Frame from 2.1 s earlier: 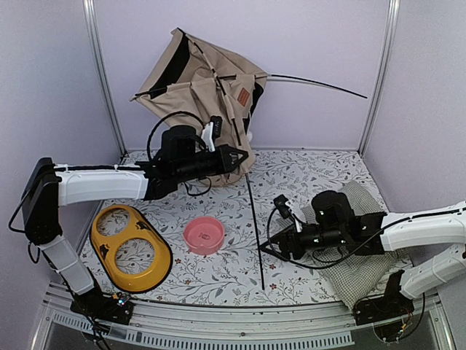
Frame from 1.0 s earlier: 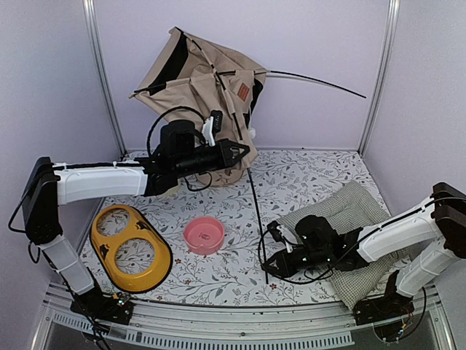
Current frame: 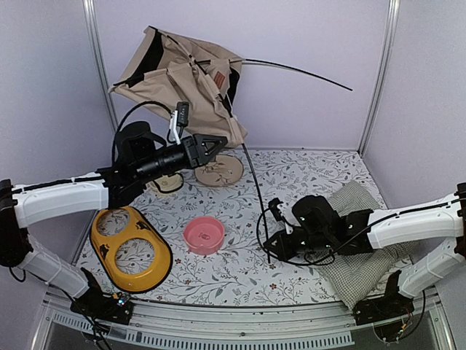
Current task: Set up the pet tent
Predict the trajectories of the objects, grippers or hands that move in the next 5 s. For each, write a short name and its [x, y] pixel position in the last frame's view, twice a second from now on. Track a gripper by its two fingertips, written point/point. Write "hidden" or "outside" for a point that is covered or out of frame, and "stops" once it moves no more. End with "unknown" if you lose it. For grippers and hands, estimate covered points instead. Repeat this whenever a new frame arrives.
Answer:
beige pet tent with black poles: [186, 84] [178, 86] [171, 87] [164, 95] [160, 111] [159, 142] [158, 150] [157, 157] stops
robot's left gripper: [219, 141]/[226, 140] [194, 170]/[199, 167] [195, 163]/[197, 158] [196, 152]/[196, 147] [198, 160]/[198, 154] [198, 184]/[199, 176] [193, 196]/[192, 187] [194, 202]/[194, 191] [193, 196]/[193, 185] stops
robot's right gripper: [265, 245]/[266, 244] [262, 237]/[262, 237] [260, 235]/[261, 235] [260, 235]/[261, 235] [260, 235]/[261, 235] [258, 234]/[259, 234] [254, 234]/[255, 234] [252, 232]/[252, 232] stops

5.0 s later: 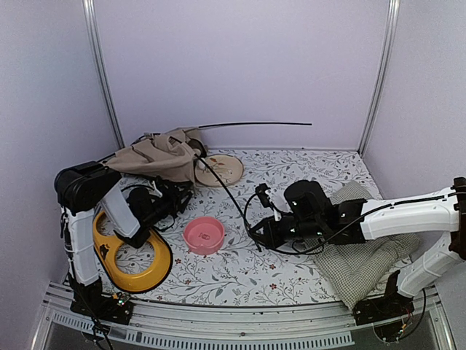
beige pet tent with black poles: [156, 156] [155, 156] [153, 154] [151, 151] [148, 151] [144, 148] [141, 147] stops
robot's left gripper: [192, 192]/[192, 183] [195, 196]/[196, 187] [197, 189]/[197, 181] [196, 168]/[196, 168] [186, 174]/[189, 169] [171, 189]/[175, 177] [166, 183]/[164, 173] [166, 192]/[163, 183] [165, 184]/[161, 175] [167, 177]/[163, 168] [166, 173]/[165, 169]
robot's right gripper: [250, 233]/[250, 232] [249, 234]/[250, 233] [248, 232]/[249, 232] [247, 230]/[247, 230] [245, 222]/[246, 222] [232, 205]/[232, 205] [223, 202]/[223, 202] [220, 202]/[221, 202] stops

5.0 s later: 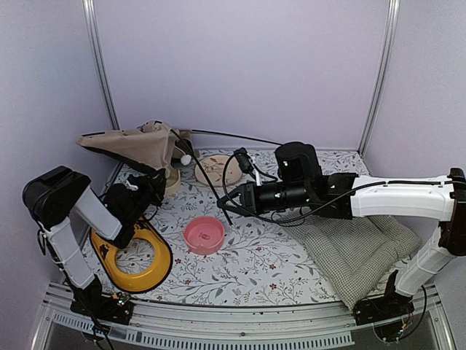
beige pet tent with black poles: [141, 146] [147, 125] [168, 94] [195, 92] [175, 135] [168, 145] [159, 147] [150, 148] [145, 148] stops
robot's left gripper: [166, 173]/[165, 170] [169, 141]/[168, 140] [232, 73]/[232, 73] [246, 121]/[246, 121] [219, 169]/[219, 169] [213, 191]/[213, 190] [205, 195]/[205, 195] stops
robot's right gripper: [219, 204]/[219, 204] [228, 197]/[229, 197] [276, 137]/[276, 137] [261, 152]/[262, 152] [240, 186]/[241, 187] [228, 189]/[228, 190] [216, 178]/[216, 178] [210, 171]/[211, 171] [200, 172]/[200, 172] stops

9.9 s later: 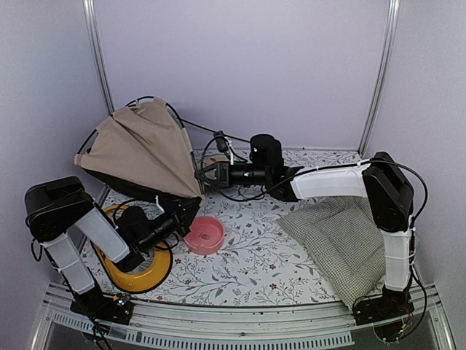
beige pet tent with black poles: [143, 150] [143, 151] [144, 151] [145, 151] [144, 151] [143, 149] [146, 147] [145, 147] [143, 151] [144, 146] [159, 121]
robot's left gripper: [202, 202]/[202, 201] [203, 203]/[203, 203] [206, 203]/[206, 202] [205, 202]/[205, 202] [206, 202]/[206, 202] [206, 200]/[205, 199] [206, 211]/[203, 201] [181, 177]/[189, 165] [167, 141]/[186, 129] [171, 141]/[175, 139] [185, 114]/[186, 114]
robot's right gripper: [198, 173]/[198, 173] [199, 175]/[199, 175] [200, 176]/[200, 176] [204, 174]/[204, 174] [202, 177]/[202, 177] [201, 176]/[201, 176] [213, 164]/[213, 164] [206, 167]/[207, 167] [193, 177]/[194, 176] [189, 179]/[189, 178] [190, 162]/[198, 152]

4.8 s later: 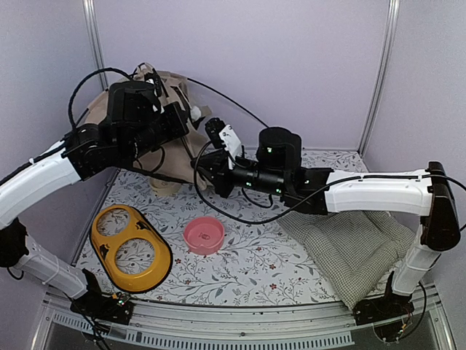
beige pet tent with black poles: [149, 127] [178, 108] [212, 123] [241, 141] [240, 143] [235, 141] [226, 134] [215, 132] [205, 129] [197, 121] [189, 116]
robot's left gripper: [183, 116]/[184, 115] [193, 114]/[194, 114] [193, 127]/[193, 128] [195, 148]/[196, 148] [191, 151]/[192, 151] [181, 141]/[181, 142] [166, 129]/[167, 130] [154, 120]/[154, 121] [150, 122]/[151, 123] [141, 114]/[141, 114] [136, 109]/[137, 109]
robot's right gripper: [192, 164]/[193, 162] [209, 151]/[229, 126] [274, 124]/[293, 100] [315, 111]/[340, 103] [315, 122]/[339, 116] [314, 130]/[337, 124] [308, 135]/[330, 128] [303, 158]/[319, 150] [301, 178]/[313, 172] [305, 182]/[311, 179] [307, 189]/[312, 187]

